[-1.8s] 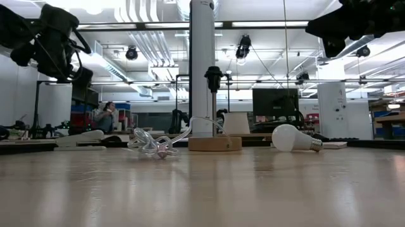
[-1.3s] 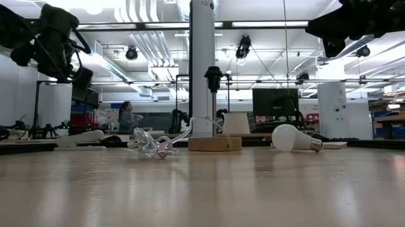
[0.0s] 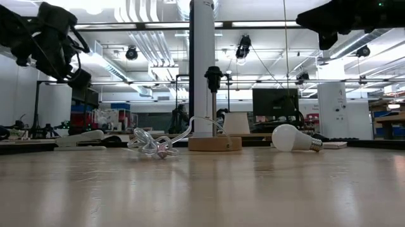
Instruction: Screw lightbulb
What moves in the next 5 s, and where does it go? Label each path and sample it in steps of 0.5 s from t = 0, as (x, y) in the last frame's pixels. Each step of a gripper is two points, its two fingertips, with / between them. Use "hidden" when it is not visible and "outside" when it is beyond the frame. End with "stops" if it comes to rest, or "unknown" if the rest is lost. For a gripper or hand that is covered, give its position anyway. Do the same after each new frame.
white light bulb: (296, 139) (296, 139) (296, 139) (296, 139) (296, 139) (296, 139) (296, 139) (285, 114) (266, 73) (248, 32) (228, 31)
robot's left gripper: (60, 76)/(60, 76) (53, 59)/(53, 59) (115, 30)/(115, 30) (132, 40)/(132, 40) (149, 45)/(149, 45) (168, 47)/(168, 47) (179, 59)/(179, 59) (183, 61)/(183, 61) (182, 49)/(182, 49) (191, 28)/(191, 28) (194, 22)/(194, 22)
robot's right gripper: (297, 20)/(296, 22) (275, 31)/(275, 34) (263, 46)/(264, 47) (264, 61)/(264, 61) (289, 92)/(291, 92) (308, 118)/(305, 119) (306, 142)/(302, 140) (302, 154)/(299, 152) (280, 117)/(279, 117) (242, 32)/(242, 37) (221, 38)/(222, 42)

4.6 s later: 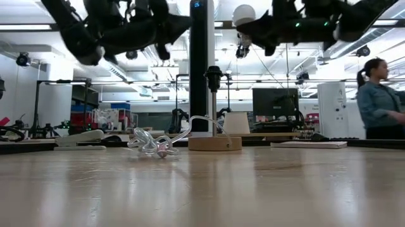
white light bulb: (244, 24) (223, 33) (216, 47) (215, 50) (215, 52) (216, 52) stops
robot's left gripper: (194, 22)/(194, 22) (196, 26)/(196, 26) (188, 15)/(188, 15) (193, 28)/(193, 28) (195, 36)/(195, 36) (196, 41)/(196, 41) stops
robot's right gripper: (238, 31)/(239, 35) (217, 38)/(218, 42) (210, 50)/(211, 54) (209, 54)/(210, 58) (208, 58)/(210, 61) (208, 60)/(210, 64) (207, 62)/(210, 67) (208, 61)/(212, 67) (212, 59)/(216, 65) (213, 64)/(217, 70) (234, 69)/(240, 71)

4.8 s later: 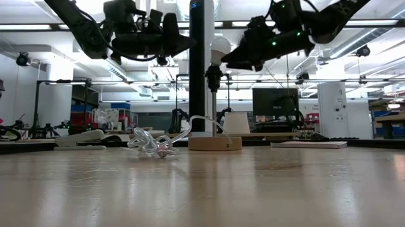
robot's left gripper: (197, 42)/(197, 42) (197, 40)/(197, 40) (198, 41)/(198, 41) (197, 45)/(197, 45) (204, 39)/(204, 39) (210, 39)/(210, 39) (211, 47)/(211, 47) (205, 51)/(205, 51) (205, 45)/(205, 45) stops
robot's right gripper: (222, 60)/(227, 65) (245, 67)/(249, 69) (242, 64)/(242, 64) (234, 63)/(234, 63) (236, 51)/(236, 51) (233, 49)/(233, 49) (233, 48)/(233, 48) (235, 52)/(235, 52) (232, 54)/(232, 54) (230, 55)/(230, 55) (227, 51)/(227, 51)

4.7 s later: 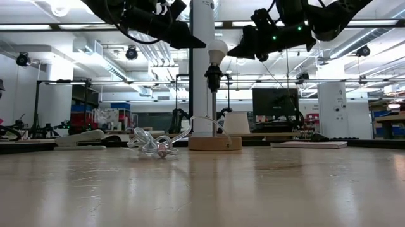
white light bulb: (216, 54) (215, 54) (214, 53) (213, 52) (212, 53) (211, 54) (211, 55) hidden (124, 134) (110, 137) (102, 139)
robot's left gripper: (205, 46)/(205, 46) (206, 46)/(206, 46) (204, 50)/(204, 50) (198, 55)/(198, 55) (202, 49)/(202, 49) (204, 52)/(204, 52) (194, 57)/(194, 57) (187, 63)/(187, 63) (178, 71)/(178, 71) (162, 82)/(162, 82) (133, 98)/(136, 99)
robot's right gripper: (229, 54)/(229, 54) (227, 51)/(227, 51) (226, 50)/(226, 50) (227, 51)/(227, 51) (226, 50)/(226, 50) (225, 49)/(225, 49) (228, 54)/(228, 54) (231, 61)/(231, 61) (232, 64)/(232, 64) stops

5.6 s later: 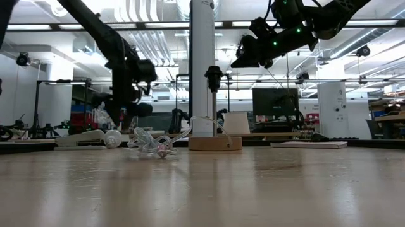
white light bulb: (112, 139) (110, 139) (114, 139) (130, 118) (151, 77) (173, 37) (198, 18) (214, 20) (213, 19) (212, 33) (212, 47)
robot's left gripper: (119, 125)/(127, 127) (110, 129)/(118, 132) (103, 139)/(110, 142) (114, 143)/(120, 145) (124, 129)/(128, 130) (173, 35)/(175, 34) (196, 34)/(198, 33) (214, 33)/(215, 32) (212, 39)/(215, 37) (191, 41)/(195, 40) (199, 23)/(199, 23)
robot's right gripper: (233, 65)/(233, 65) (233, 67)/(233, 67) (233, 68)/(233, 68) (233, 68)/(233, 68) (234, 68)/(234, 68) (225, 38)/(225, 38) (212, 18)/(213, 22) (204, 20)/(207, 26) (206, 19)/(208, 21) (212, 36)/(213, 40) (205, 52)/(205, 56)

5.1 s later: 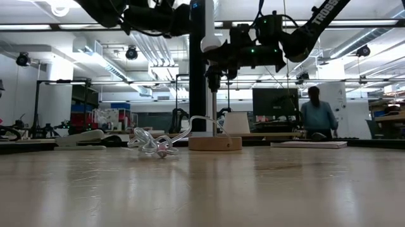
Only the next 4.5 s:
robot's left gripper: (201, 28)/(201, 28) (207, 37)/(207, 37) (208, 36)/(208, 36) (208, 38)/(208, 38) (208, 38)/(208, 38) (209, 37)/(209, 37) (210, 36)/(210, 36) (210, 36)/(210, 36) (205, 29)/(205, 29) (203, 41)/(203, 41)
robot's right gripper: (204, 55)/(205, 59) (204, 58)/(205, 62) (204, 58)/(205, 65) (207, 58)/(208, 65) (217, 54)/(218, 62) (229, 38)/(231, 41) (222, 44)/(223, 45) (219, 39)/(220, 39) (220, 40)/(220, 40) (221, 42)/(222, 42)

